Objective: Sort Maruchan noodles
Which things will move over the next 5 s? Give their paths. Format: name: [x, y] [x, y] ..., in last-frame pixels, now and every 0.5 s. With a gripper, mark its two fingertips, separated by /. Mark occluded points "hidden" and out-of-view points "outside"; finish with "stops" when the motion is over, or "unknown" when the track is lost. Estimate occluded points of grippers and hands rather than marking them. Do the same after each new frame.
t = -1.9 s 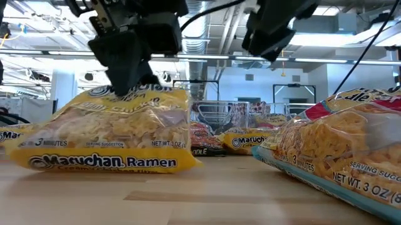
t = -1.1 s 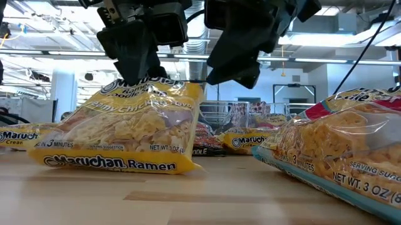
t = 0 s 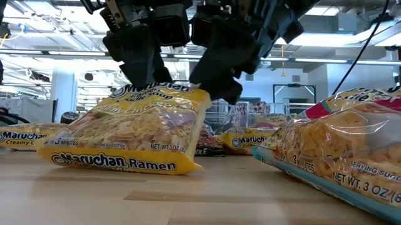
yellow Maruchan ramen packet: [130, 129] [138, 129] [142, 131] [167, 104] [190, 78] [203, 64] [221, 78] [226, 85] [220, 97] [216, 112] [215, 120]
robot's left gripper: [143, 87]/[143, 87] [151, 84]/[151, 84] [158, 86]/[158, 86] [167, 54]/[167, 54] [171, 12]/[171, 12] [167, 5]/[167, 5] [170, 13]/[170, 13] [172, 21]/[172, 21] [172, 24]/[172, 24] stops
robot's right gripper: [194, 75]/[193, 100] [192, 88]/[192, 107] [196, 94]/[195, 95] [209, 73]/[209, 73] [222, 45]/[222, 46] [226, 44]/[226, 44] [237, 62]/[237, 62] [238, 67]/[238, 67] [231, 83]/[231, 83] [227, 100]/[227, 100] [225, 109]/[225, 109]

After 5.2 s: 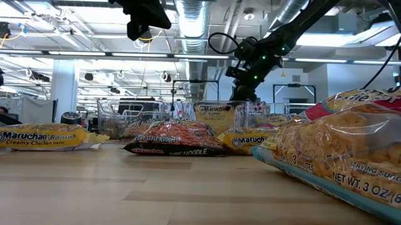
robot's left gripper: [170, 26]/[170, 26] [170, 26]/[170, 26] [170, 26]/[170, 26] [170, 26]/[170, 26] [163, 34]/[163, 34] [160, 32]/[160, 32] [155, 35]/[155, 35] [155, 33]/[155, 33] stops
robot's right gripper: [225, 108]/[225, 108] [226, 109]/[226, 107] [229, 99]/[229, 97] [235, 65]/[237, 66] [252, 46]/[258, 56] [293, 35]/[302, 52] [347, 19]/[356, 43] outside/[392, 32] [345, 2]/[353, 27] [373, 22]/[377, 46] [367, 21]/[371, 53]

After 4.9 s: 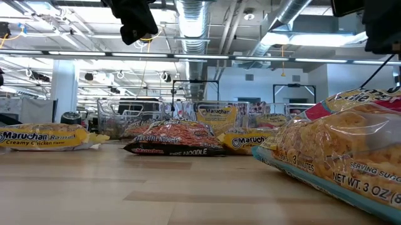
teal, pink and yellow ramen packet: [348, 150] [348, 150] [348, 150] [343, 152] [333, 153] [326, 151] [316, 119] [306, 100] [295, 82] [284, 63] [289, 78]
robot's left gripper: [157, 31]/[157, 31] [154, 33]/[154, 33] [154, 33]/[154, 33] [154, 33]/[154, 33] [154, 33]/[154, 33] [152, 35]/[152, 35] [152, 35]/[152, 35] [152, 35]/[152, 35] [153, 35]/[153, 35] [153, 35]/[153, 35] [154, 40]/[154, 40]
robot's right gripper: [368, 19]/[372, 49] [356, 47]/[370, 81] [371, 77]/[396, 114] [358, 100]/[391, 143] [347, 132]/[370, 155] [332, 118]/[333, 119] [298, 74]/[298, 75] [278, 43]/[278, 44] [277, 38]/[277, 38] [285, 50]/[285, 51] [288, 68]/[288, 68]

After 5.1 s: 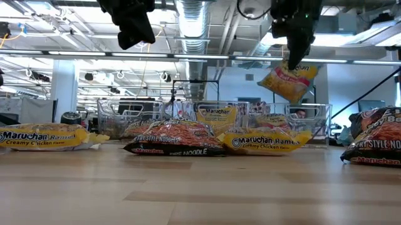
teal, pink and yellow ramen packet: [290, 81] [288, 102] [280, 110] [278, 116] [278, 119] [278, 121] [278, 123] stops
robot's right gripper: [288, 71]/[288, 71] [286, 91]/[286, 91] [280, 98]/[280, 98] [278, 104]/[278, 104] [278, 110]/[278, 110] [276, 111]/[276, 111] [276, 115]/[276, 115] [276, 115]/[273, 115] [278, 115]/[276, 115] [278, 111]/[276, 111] [279, 95]/[278, 95]

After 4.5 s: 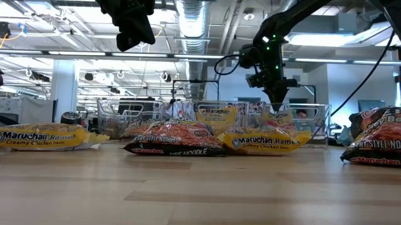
robot's left gripper: [154, 42]/[154, 42] [154, 42]/[154, 42] [154, 40]/[154, 39] [154, 43]/[155, 32] [150, 30]/[149, 17] [145, 23]/[142, 7] [161, 46]/[158, 32] [176, 85]/[175, 74] [180, 107]/[180, 101] [179, 108]/[180, 103] [176, 136]/[177, 133]
robot's right gripper: [278, 111]/[276, 111] [279, 95]/[278, 95] [282, 81]/[282, 81] [285, 42]/[286, 43] [306, 6]/[306, 12] outside outside outside outside outside outside

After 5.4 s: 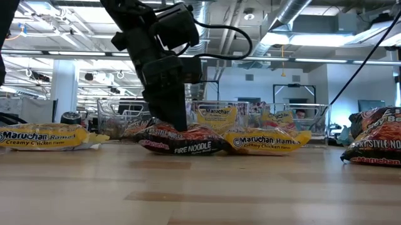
black and red Fire Noodle packet: [180, 139] [177, 136] [165, 109] [163, 72] [153, 64] [143, 71] [142, 90] [140, 113] [139, 119] [139, 122] [138, 123]
robot's left gripper: [171, 142]/[172, 141] [168, 133]/[168, 133] [170, 97]/[170, 97] [165, 60]/[165, 60] [154, 51]/[154, 51] [146, 62]/[146, 62] [146, 81]/[146, 81] [148, 104]/[148, 104] [151, 113]/[151, 113] [148, 118]/[148, 118] [147, 118]/[146, 121]
robot's right gripper: outside outside outside outside outside [283, 3]/[287, 15] [274, 23]/[277, 31] [272, 31]/[276, 36] stops

